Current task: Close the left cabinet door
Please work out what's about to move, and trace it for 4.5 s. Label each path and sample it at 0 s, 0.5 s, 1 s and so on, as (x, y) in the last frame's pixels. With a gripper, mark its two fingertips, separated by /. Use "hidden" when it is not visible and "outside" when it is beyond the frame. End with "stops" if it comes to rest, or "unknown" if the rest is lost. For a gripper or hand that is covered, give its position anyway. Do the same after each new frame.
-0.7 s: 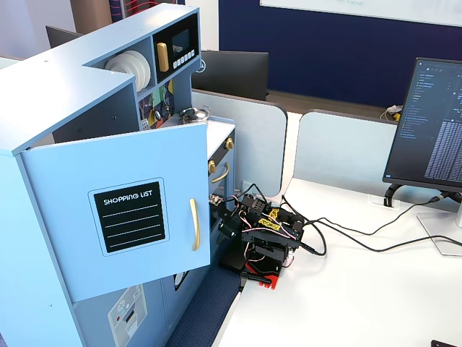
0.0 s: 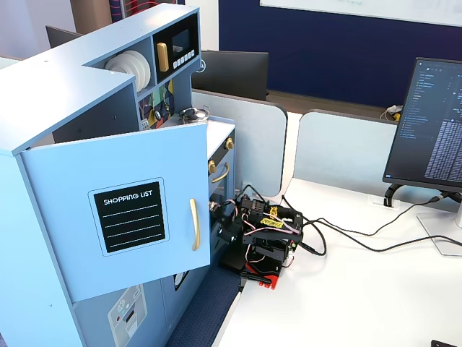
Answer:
blue cabinet door with shopping list board: (124, 210) (124, 210) (124, 210) (124, 209) (116, 201) (104, 190) (94, 187) stops
black robot gripper: (214, 249)/(219, 252) (232, 277)/(240, 281) (227, 297)/(237, 303) (204, 300)/(214, 307) (170, 271)/(178, 280) (136, 233)/(140, 243) (129, 217)/(132, 227) (155, 218)/(158, 226) (205, 234)/(208, 236) (217, 241)/(220, 242)

